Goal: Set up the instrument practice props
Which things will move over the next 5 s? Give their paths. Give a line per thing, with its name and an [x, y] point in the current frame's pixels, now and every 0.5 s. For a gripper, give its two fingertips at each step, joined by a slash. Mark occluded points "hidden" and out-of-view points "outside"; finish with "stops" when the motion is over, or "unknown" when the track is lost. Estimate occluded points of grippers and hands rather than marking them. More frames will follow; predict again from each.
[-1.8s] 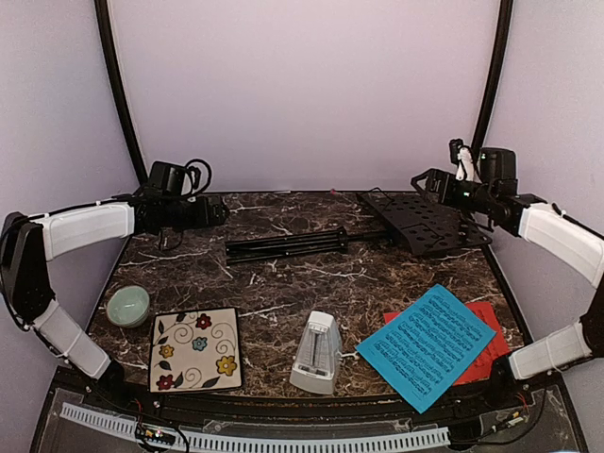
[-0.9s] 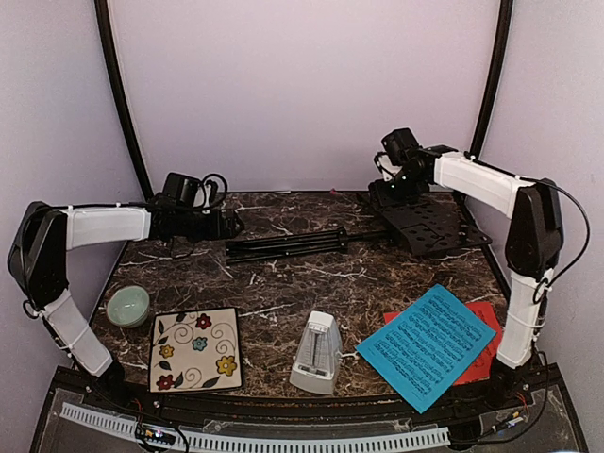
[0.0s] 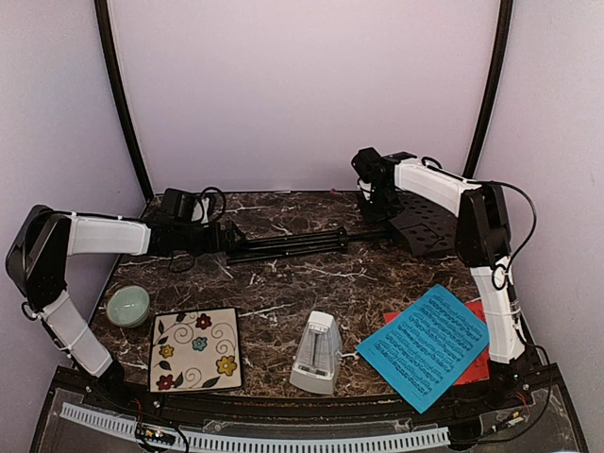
black music stand: [376, 233] [376, 231] [382, 209] [386, 164] [376, 130] [356, 110] [331, 113] [310, 122] [303, 125] stops
robot's left gripper: [218, 244]/[245, 239] [218, 246]/[245, 240] [217, 234]/[244, 228] [213, 225]/[241, 219] [209, 207]/[236, 202] [214, 190]/[238, 193] [236, 201]/[245, 207] [264, 206]/[271, 215] [269, 190]/[279, 199] [272, 196]/[275, 199] [279, 185]/[282, 189]
robot's right gripper: [374, 223]/[383, 220] [379, 220]/[379, 220] [382, 201]/[383, 201] [381, 149]/[381, 149] [359, 126]/[359, 125] [342, 84]/[343, 84] [314, 98]/[314, 98] [297, 115]/[297, 114] [291, 113]/[291, 113] [289, 113]/[289, 113] [288, 104]/[288, 103]

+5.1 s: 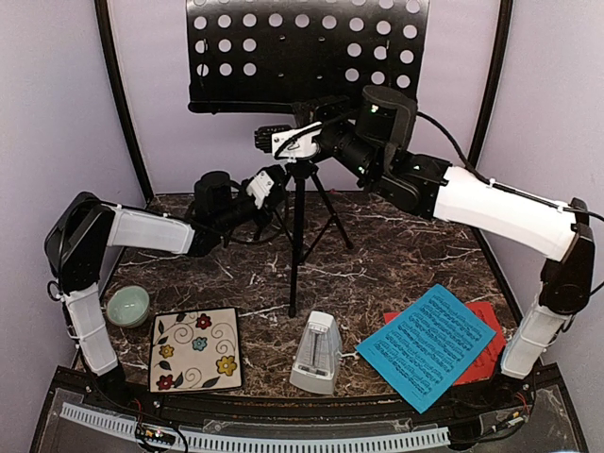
black music stand: [302, 127] [306, 134] [307, 140] [315, 141] stops
robot's left gripper: [285, 190]/[288, 194] [287, 198]/[291, 205] [278, 200]/[289, 217] [276, 195]/[289, 213] [278, 193]/[291, 212] [278, 192]/[292, 211] [279, 192]/[292, 211] [282, 194]/[294, 212] [285, 200]/[296, 217] stops
robot's right gripper: [293, 105]/[293, 104] [297, 114]/[297, 112] [304, 121]/[312, 89] [311, 128]/[328, 83] [304, 145]/[320, 96] [297, 175]/[307, 122] [300, 200]/[316, 148] [353, 243]/[369, 213] [351, 231]/[365, 207] [343, 220]/[354, 201] [339, 216]/[346, 203]

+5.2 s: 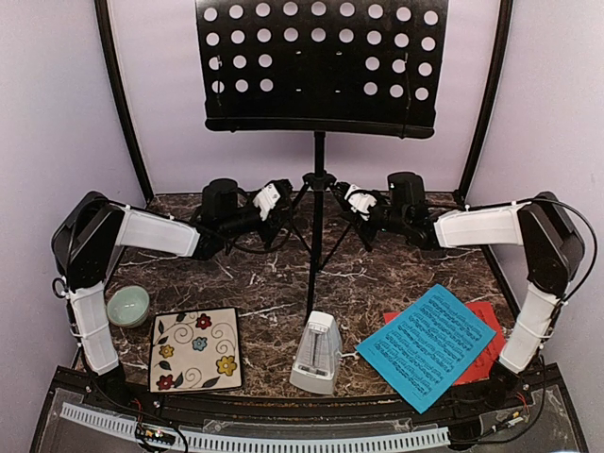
black music stand: [320, 137] [315, 131] [310, 127] stops
robot's left gripper: [289, 203]/[294, 212] [289, 199]/[292, 203] [281, 193]/[284, 197] [279, 191]/[281, 195] [277, 185]/[287, 198] [270, 184]/[286, 206] [263, 191]/[282, 214] [257, 190]/[278, 212] [250, 188]/[273, 206] [242, 199]/[266, 211] [257, 230]/[278, 243]
robot's right gripper: [341, 214]/[345, 207] [340, 201]/[342, 197] [334, 196]/[336, 192] [330, 194]/[333, 188] [327, 200]/[339, 179] [329, 204]/[348, 173] [331, 213]/[350, 181] [334, 217]/[356, 185] [340, 219]/[363, 189] [353, 212]/[381, 192] [378, 235]/[412, 238]

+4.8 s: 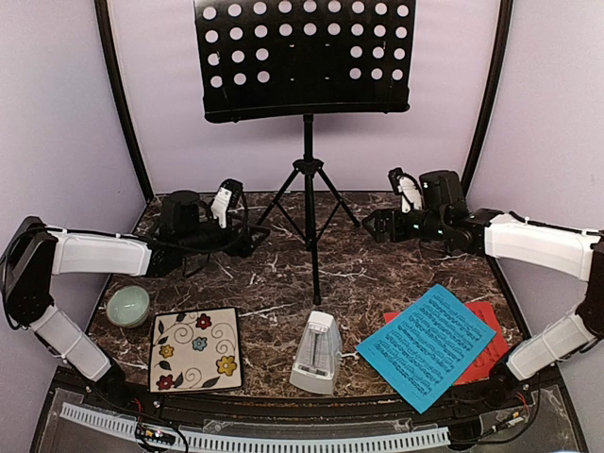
blue sheet music: [426, 346] [426, 346] [418, 318] [413, 300] [410, 302] [397, 307] [396, 307] [394, 310] stops
robot's left gripper: [247, 221]/[269, 233] [262, 229]/[282, 243] [268, 237]/[287, 251] [279, 247]/[296, 262] [296, 261]/[307, 272] [298, 279]/[309, 286] [311, 296]/[321, 304] [323, 300]/[334, 307] [330, 308]/[341, 315] stops
robot's right gripper: [364, 223]/[393, 217] [408, 280]/[443, 291] [385, 272]/[418, 282] [362, 240]/[390, 250] [412, 265]/[436, 280] [380, 261]/[401, 274] [409, 267]/[432, 279] [396, 265]/[415, 274] [393, 269]/[411, 280] [426, 285]/[446, 296] [405, 281]/[416, 289]

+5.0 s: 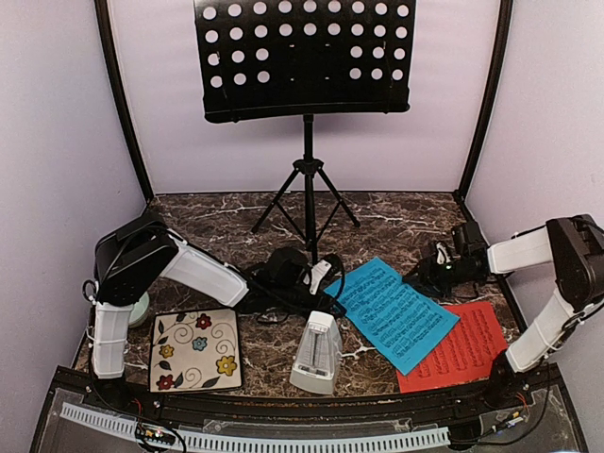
blue sheet music: [391, 312] [381, 319] [386, 312] [412, 304] [444, 289] [451, 286] [451, 286] [451, 285] [442, 273] [430, 258] [401, 236]
robot's left gripper: [333, 305]/[344, 313] [334, 303]/[347, 313] [336, 304]/[353, 317] [333, 302]/[351, 313] [333, 300]/[351, 310] [331, 293]/[349, 305] [326, 293]/[345, 305] [325, 290]/[344, 303] [324, 284]/[343, 297] [317, 248]/[337, 273] [317, 231]/[330, 269]
robot's right gripper: [403, 281]/[414, 289] [391, 286]/[401, 297] [390, 288]/[400, 299] [390, 270]/[396, 281] [407, 250]/[423, 262] [415, 246]/[438, 249] [403, 241]/[425, 244] [403, 249]/[416, 250] [406, 253]/[406, 253] [400, 209]/[400, 209] [405, 189]/[405, 189]

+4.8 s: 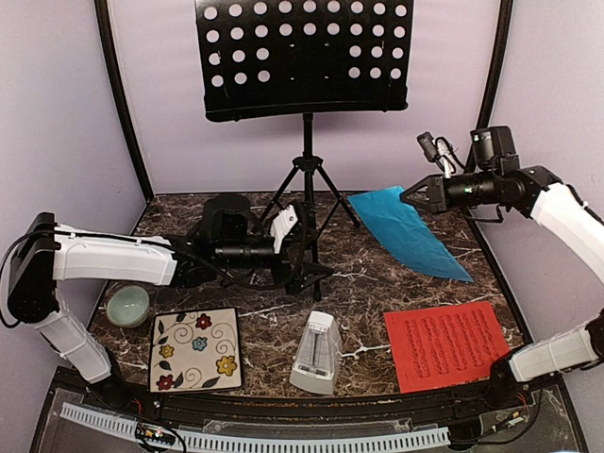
blue sheet music: [407, 234] [388, 239] [366, 265] [353, 264] [306, 193] [319, 198] [338, 202] [360, 220] [361, 218] [375, 195] [364, 206]
robot's left gripper: [317, 235]/[331, 272] [309, 200]/[326, 240] [320, 195]/[329, 239] [323, 229]/[323, 230] [260, 155]/[260, 156] [291, 167]/[292, 168] [308, 184]/[308, 185] [317, 231]/[317, 233] [309, 247]/[312, 290] [282, 235]/[294, 279] [284, 233]/[293, 274]
robot's right gripper: [401, 198]/[401, 197] [394, 196]/[394, 196] [364, 214]/[364, 214] [359, 215]/[362, 196] [389, 190]/[399, 209] [393, 169]/[385, 209] [373, 177]/[364, 222] [370, 191]/[368, 215] [381, 190]/[381, 190] [385, 194]/[385, 194] [393, 199]/[393, 198]

